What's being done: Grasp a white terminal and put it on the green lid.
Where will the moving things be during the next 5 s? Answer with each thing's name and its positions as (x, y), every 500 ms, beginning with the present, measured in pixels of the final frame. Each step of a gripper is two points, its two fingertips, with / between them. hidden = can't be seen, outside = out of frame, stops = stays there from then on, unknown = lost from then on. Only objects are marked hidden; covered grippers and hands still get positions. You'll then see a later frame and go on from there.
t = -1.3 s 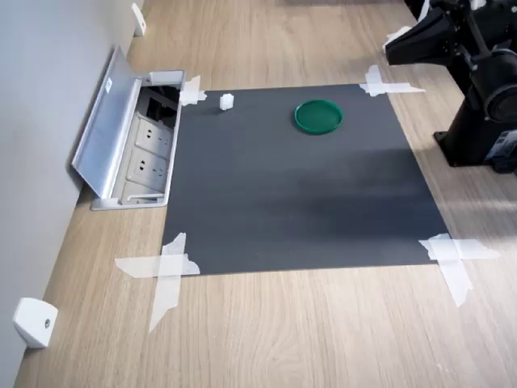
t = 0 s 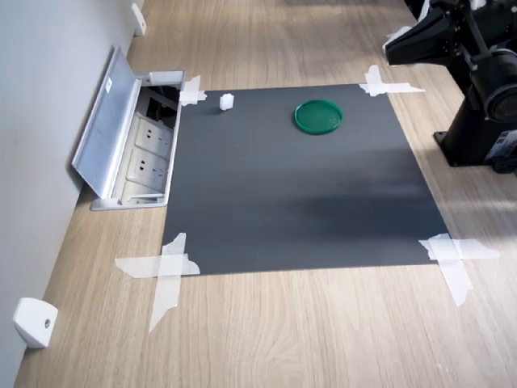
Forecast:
small white terminal: (227, 102) (227, 102) (227, 102) (227, 102) (227, 102) (227, 102) (227, 102) (227, 102) (227, 102) (223, 95) (244, 49)
gripper: (390, 57)/(390, 57) (366, 36)/(366, 36) (334, 38)/(334, 38) (305, 29)/(296, 22) (261, 26)/(233, 2) (254, 64)/(226, 46) (240, 87)/(215, 69) (234, 108)/(210, 91) (241, 116)/(218, 100) (232, 109)/(228, 106) (239, 49)/(235, 46)

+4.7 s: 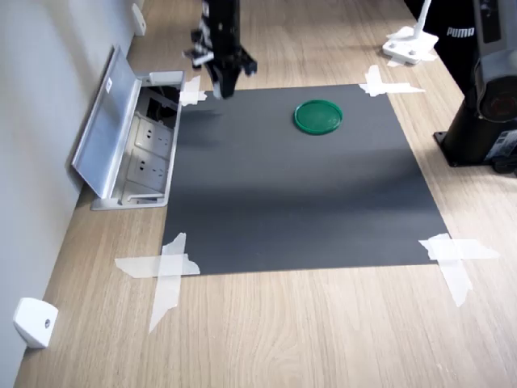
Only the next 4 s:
small white terminal: (220, 90) (260, 21) (299, 59) (329, 92) (324, 105) (324, 115) stops
gripper: (226, 96)/(223, 94) (275, 33)/(270, 29) (343, 75)/(339, 71) (334, 101)/(330, 98) (328, 108)/(319, 101) (327, 100)/(308, 80) outside outside (389, 3)/(389, 3)

